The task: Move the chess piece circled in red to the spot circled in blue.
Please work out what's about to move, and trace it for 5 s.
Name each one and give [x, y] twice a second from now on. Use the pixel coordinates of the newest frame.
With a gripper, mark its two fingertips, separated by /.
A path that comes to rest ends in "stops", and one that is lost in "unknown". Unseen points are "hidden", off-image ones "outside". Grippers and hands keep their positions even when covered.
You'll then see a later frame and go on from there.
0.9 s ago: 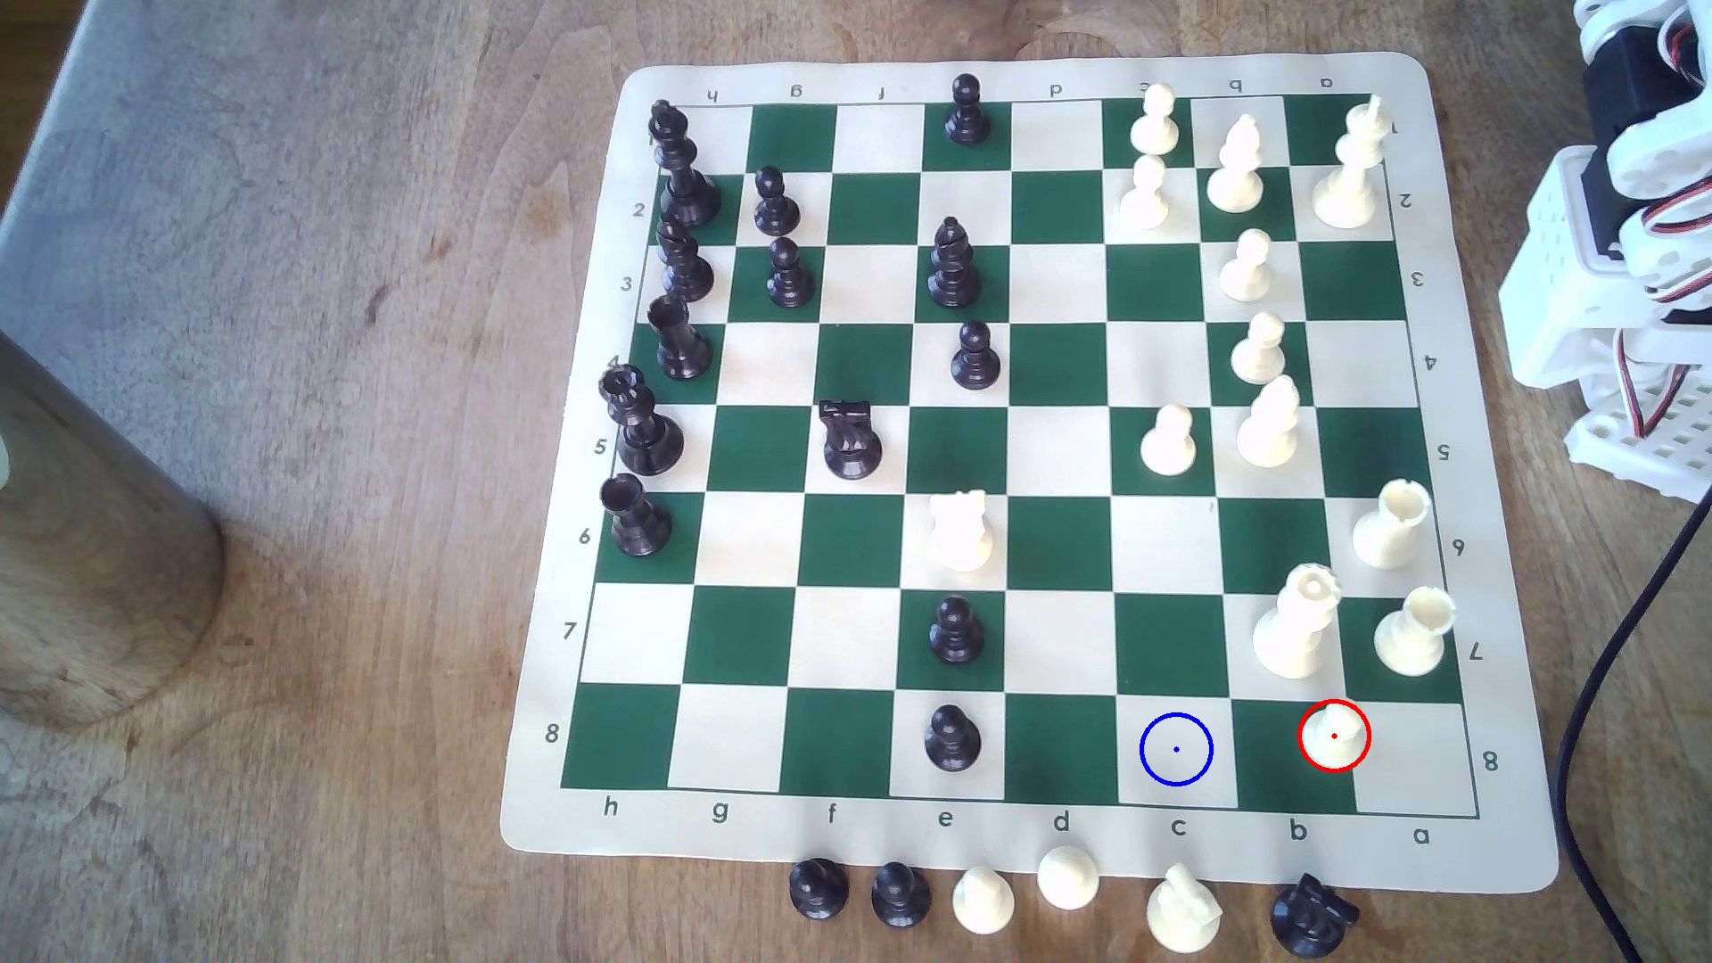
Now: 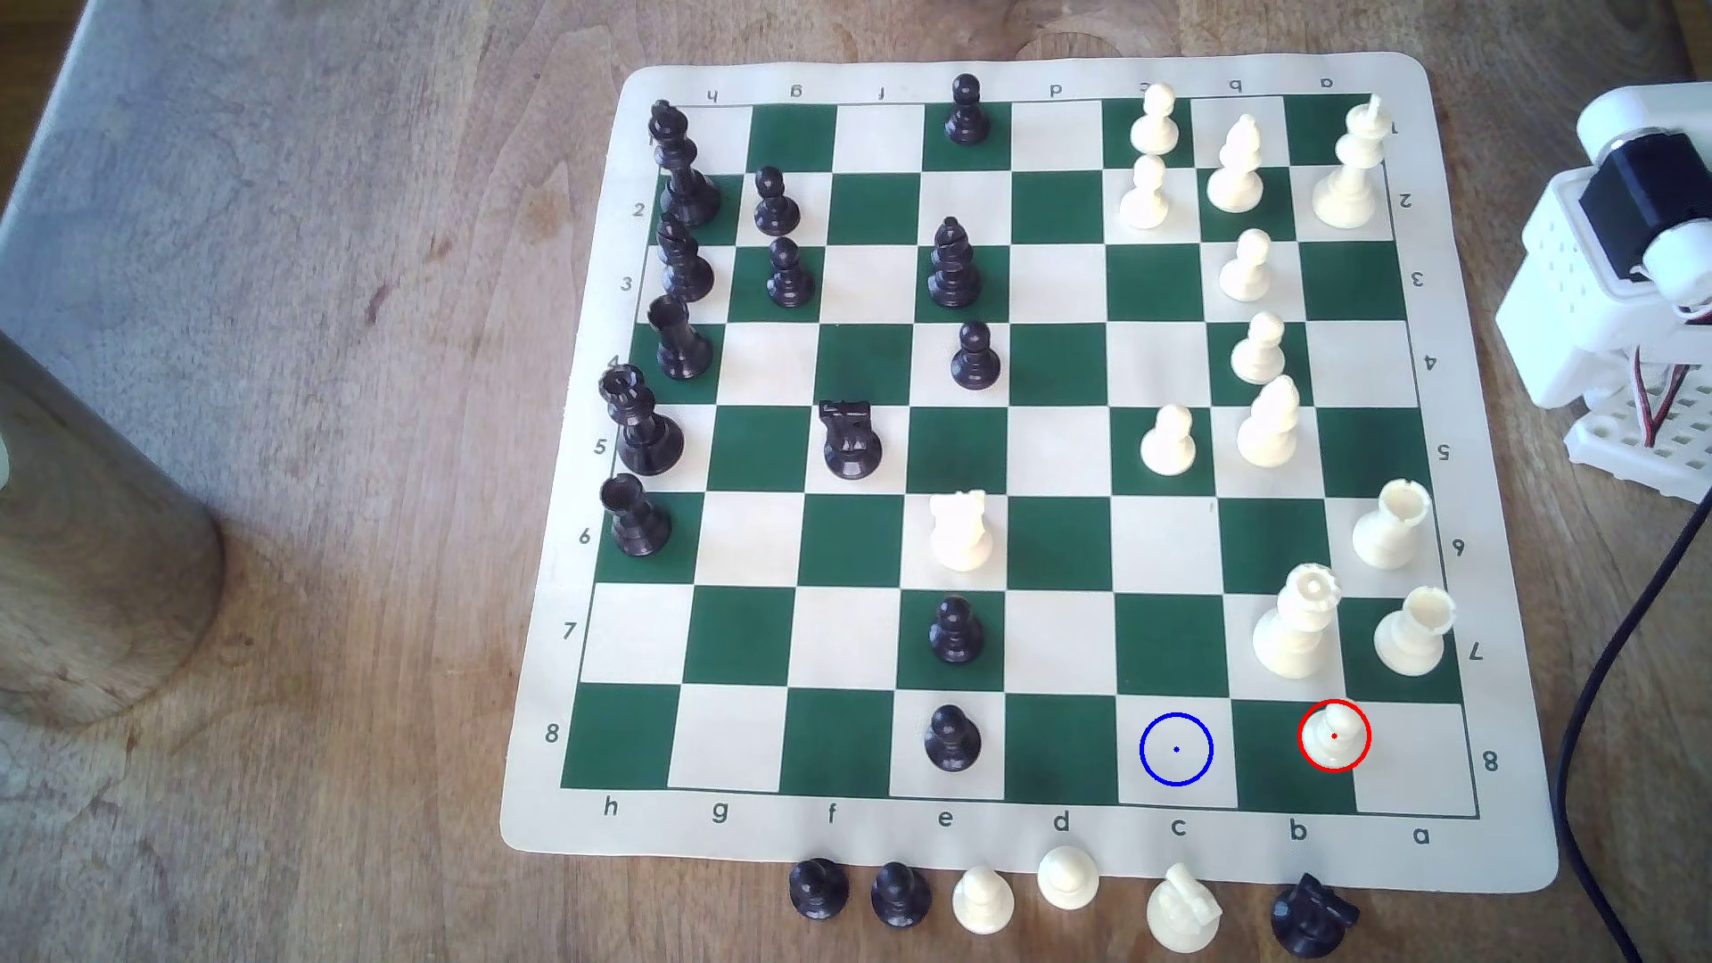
white pawn: [1332, 733] [1332, 733] [1332, 733] [1332, 733] [1332, 733] hidden hidden hidden hidden [1305, 754] [1201, 734]
gripper: outside [1283, 47]/[1305, 91] [1332, 454]/[1404, 519] [1345, 576]/[1408, 628] [1380, 625]/[1432, 667] [1388, 673]/[1431, 708] [1356, 683]/[1406, 727] [1330, 712]/[1374, 752] [1325, 728]/[1340, 742] [1335, 733]/[1351, 748] [1202, 709]/[1214, 726]

